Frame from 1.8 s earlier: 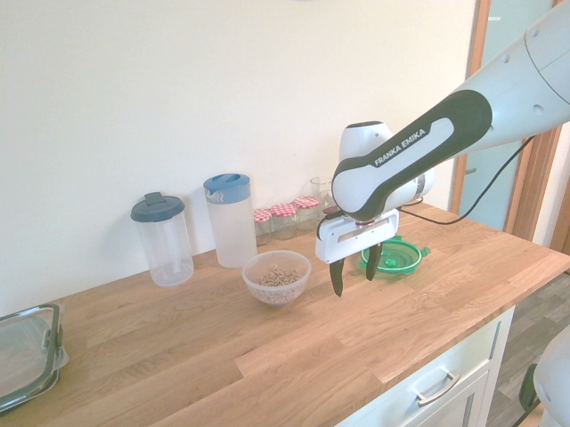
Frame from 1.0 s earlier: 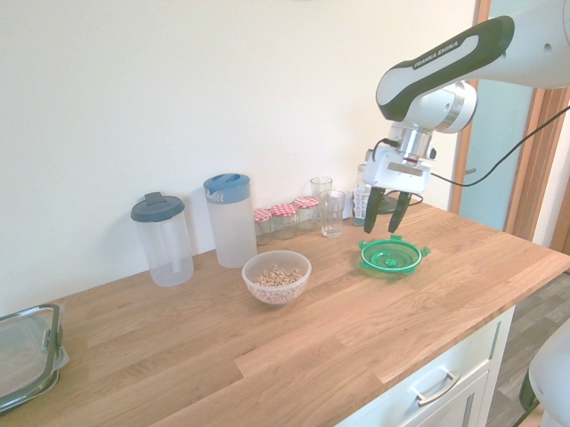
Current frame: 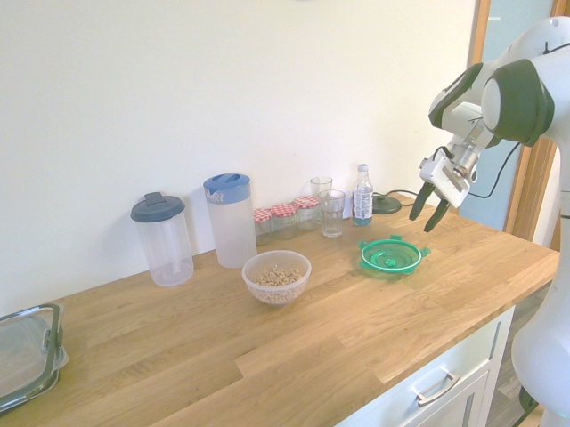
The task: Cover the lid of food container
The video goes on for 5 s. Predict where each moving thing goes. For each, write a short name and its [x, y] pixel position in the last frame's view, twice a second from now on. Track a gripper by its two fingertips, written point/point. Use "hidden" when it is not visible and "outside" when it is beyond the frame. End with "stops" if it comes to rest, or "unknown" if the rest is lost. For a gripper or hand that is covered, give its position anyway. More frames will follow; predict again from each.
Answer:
green plastic lid: [392, 255] [392, 256] [392, 256] [391, 256] [390, 256] [394, 243] [403, 212] [394, 188] [373, 175] [340, 181] [314, 201]
robot gripper: [411, 220]/[426, 231] [401, 230]/[416, 241] [391, 240]/[406, 250] [391, 249]/[403, 256] [396, 256]/[403, 258] [403, 245]/[407, 245] [413, 210]/[416, 209] [402, 180]/[405, 177] [377, 162]/[379, 158] [340, 165]/[343, 160] [312, 188]/[315, 183]

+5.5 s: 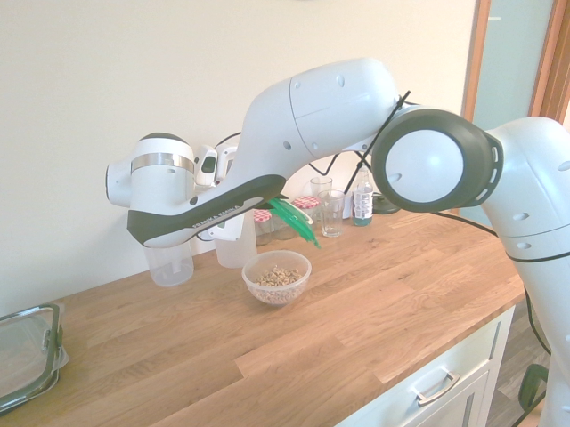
green plastic lid: [293, 221] [294, 230] [291, 240] [289, 241] [286, 243] [281, 249] [277, 253] [270, 258] [266, 268] [265, 272] [265, 272]
clear plastic bowl of nuts: [277, 278] [277, 278] [277, 278] [276, 278] [274, 279] [267, 282] stops
robot gripper: [289, 213]/[291, 207] [288, 221]/[291, 215] [284, 233]/[287, 227] [281, 234]/[284, 227] [278, 235]/[280, 228] [271, 242]/[274, 236] [263, 250]/[267, 239] [250, 260]/[258, 233] [237, 273]/[250, 232] [216, 279]/[235, 235] [206, 259]/[240, 226]

